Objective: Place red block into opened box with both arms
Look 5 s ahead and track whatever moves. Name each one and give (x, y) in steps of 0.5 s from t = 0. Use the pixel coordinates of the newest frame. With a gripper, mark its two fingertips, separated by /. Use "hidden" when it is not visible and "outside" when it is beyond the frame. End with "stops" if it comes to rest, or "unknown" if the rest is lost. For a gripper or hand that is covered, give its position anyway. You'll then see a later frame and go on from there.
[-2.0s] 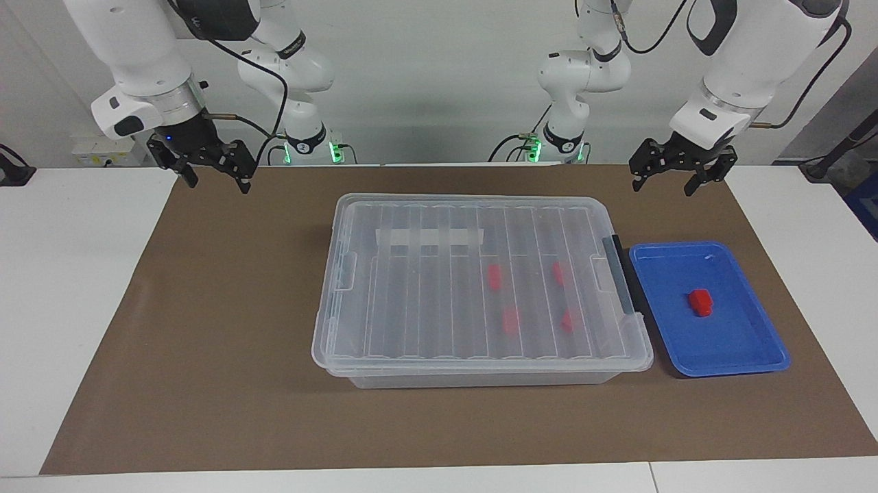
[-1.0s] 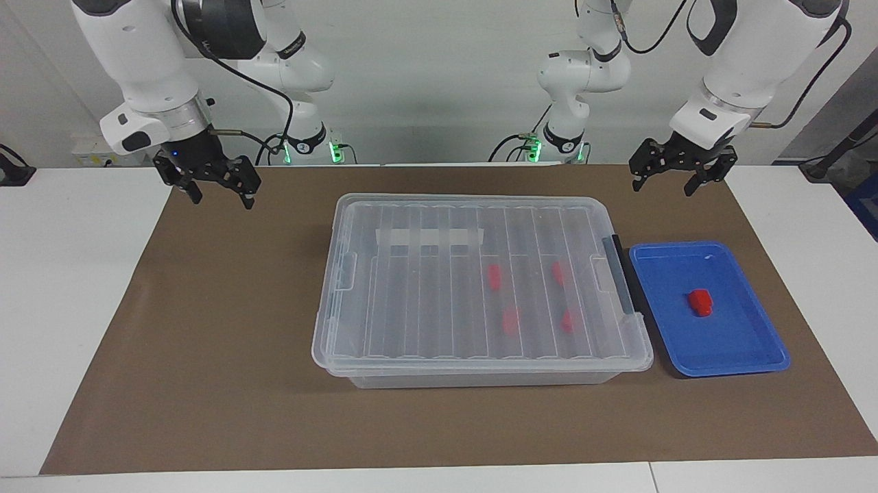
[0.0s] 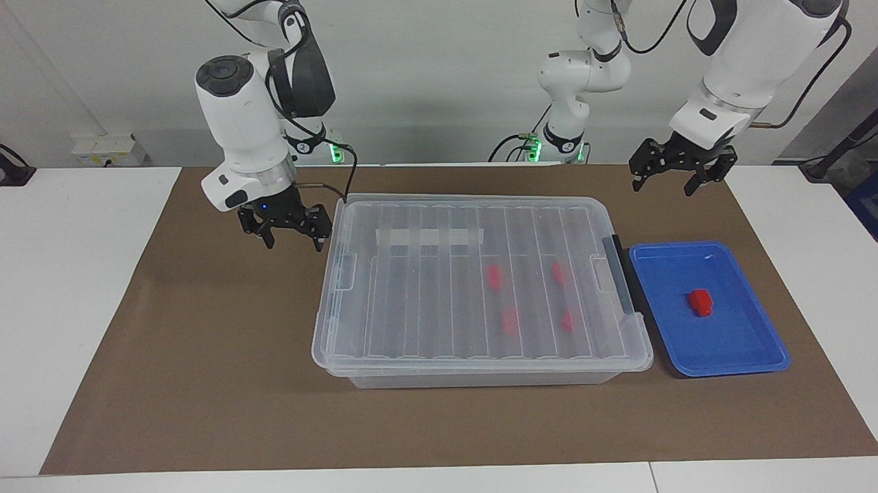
clear plastic lid: (479, 282) (479, 282) (479, 282) (459, 282) (430, 282) (396, 282) (371, 282) (358, 282) stops
robot's left gripper: (639, 188)/(687, 191) (639, 188)/(687, 191) (639, 188)/(687, 191) (639, 188)/(687, 191) (639, 188)/(687, 191) (639, 187)/(687, 191) (639, 187)/(687, 191) (651, 188)/(698, 189) (685, 249)/(726, 244) (683, 295)/(721, 290) (687, 305)/(724, 303)
robot's right gripper: (272, 244)/(317, 247) (298, 265)/(342, 267) (293, 267)/(336, 269) (274, 272)/(319, 269) (249, 277)/(295, 268) (216, 282)/(262, 267) (193, 285)/(239, 265) (180, 285)/(226, 265) (180, 284)/(227, 264) (201, 246)/(252, 240) (224, 222)/(272, 227)

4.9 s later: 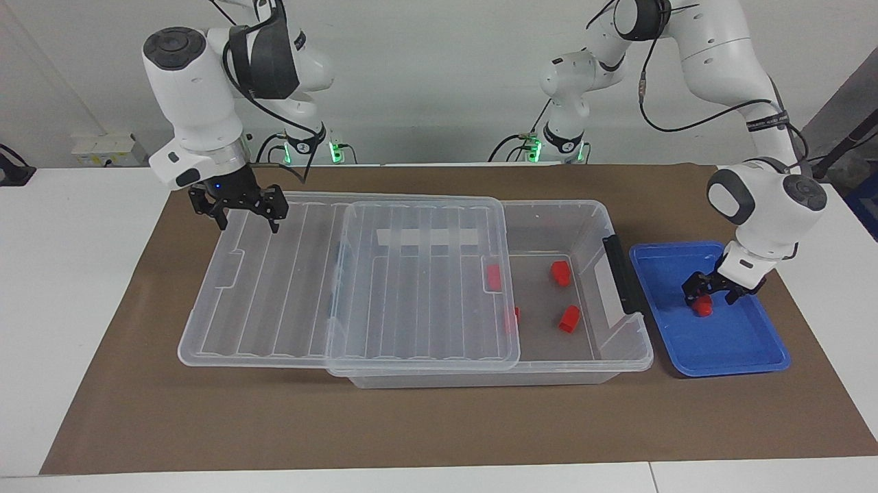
red block: (701, 301) (701, 301) (698, 305) (702, 301) (701, 256) (598, 243) (570, 266) (550, 282) (541, 291) stops
robot's left gripper: (691, 304)/(728, 302) (677, 304)/(714, 303) (686, 306)/(704, 306) (699, 295)/(714, 296) (685, 253)/(699, 251) (582, 245)/(596, 240) (546, 274)/(559, 270) (537, 285)/(549, 282) (529, 296)/(540, 292) (531, 297)/(542, 294) (524, 297)/(548, 290)
robot's right gripper: (226, 226)/(274, 229) (203, 195)/(252, 201) (193, 182)/(241, 189) (194, 183)/(243, 191) (191, 183)/(241, 191) (192, 184)/(241, 192) (196, 185)/(245, 192) (197, 185)/(246, 192) (198, 185)/(247, 192) (199, 188)/(245, 195) (198, 209)/(207, 211)

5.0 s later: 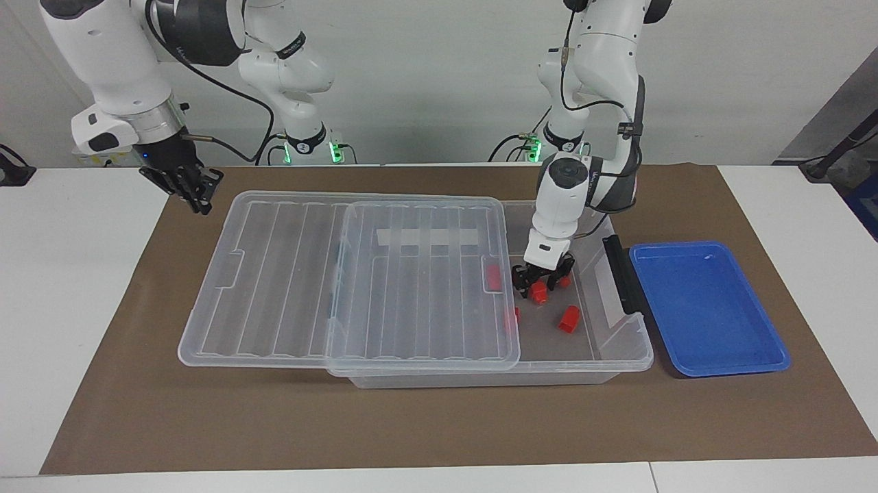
clear plastic lid: (357, 282) (357, 282) (357, 282) (357, 282) (363, 282) (389, 282) (429, 282) (461, 282) (475, 282) stops
robot's left gripper: (524, 297)/(548, 290) (527, 295)/(552, 287) (550, 265)/(577, 254) (642, 226)/(673, 217) (701, 202)/(745, 192) (706, 202)/(749, 191) (697, 194)/(739, 185) (678, 198)/(722, 191) (677, 202)/(722, 195) (683, 201)/(728, 194) (684, 201)/(729, 194)
robot's right gripper: (198, 208)/(208, 210) (187, 236)/(188, 236) (191, 261)/(191, 261) (198, 269)/(198, 269) (211, 270)/(211, 270) (238, 271)/(238, 271) (279, 269)/(280, 269) (308, 264)/(308, 264) (321, 263)/(322, 263) (324, 263)/(324, 263) (312, 258)/(312, 258)

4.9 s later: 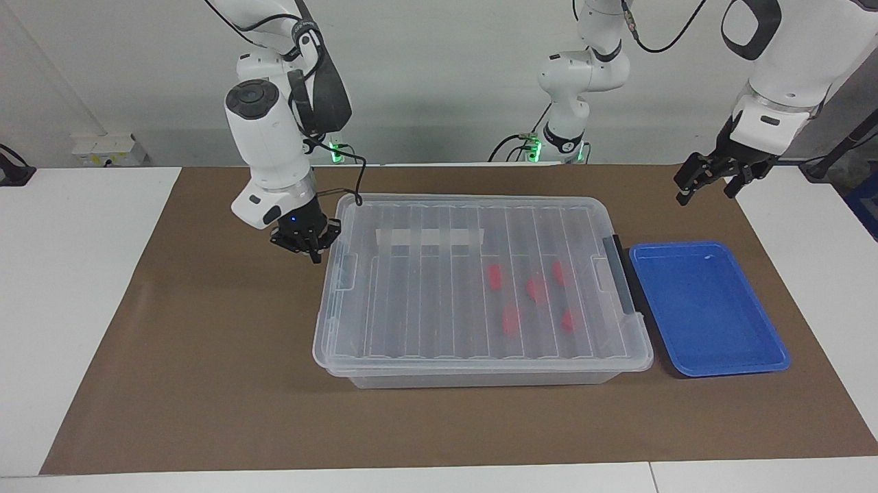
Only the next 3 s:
robot's right gripper: (317, 260)/(317, 260) (268, 247)/(278, 247) (217, 211)/(259, 216) (191, 177)/(241, 183) (200, 181)/(250, 187) stops

